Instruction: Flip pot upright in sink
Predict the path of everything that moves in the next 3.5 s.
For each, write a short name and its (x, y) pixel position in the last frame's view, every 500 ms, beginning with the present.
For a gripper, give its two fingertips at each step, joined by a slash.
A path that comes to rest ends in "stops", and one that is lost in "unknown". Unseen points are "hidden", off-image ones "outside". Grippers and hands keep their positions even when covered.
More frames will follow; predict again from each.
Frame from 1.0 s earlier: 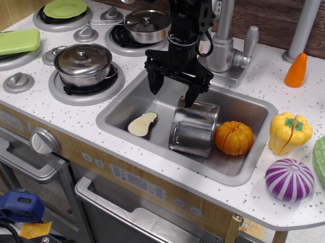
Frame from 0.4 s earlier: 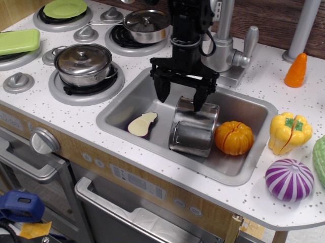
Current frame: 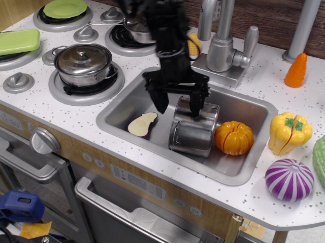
steel pot without lid: (194, 127) (194, 127) (194, 127) (199, 127) (205, 128) (171, 125) (175, 128) (185, 133)
black robot gripper: (162, 112)/(196, 117) (165, 118)/(196, 114) (170, 120)/(201, 113) (186, 118)/(201, 114) (201, 120)/(212, 117) (186, 123)/(195, 124) (187, 124)/(198, 124) (176, 124)/(208, 125)

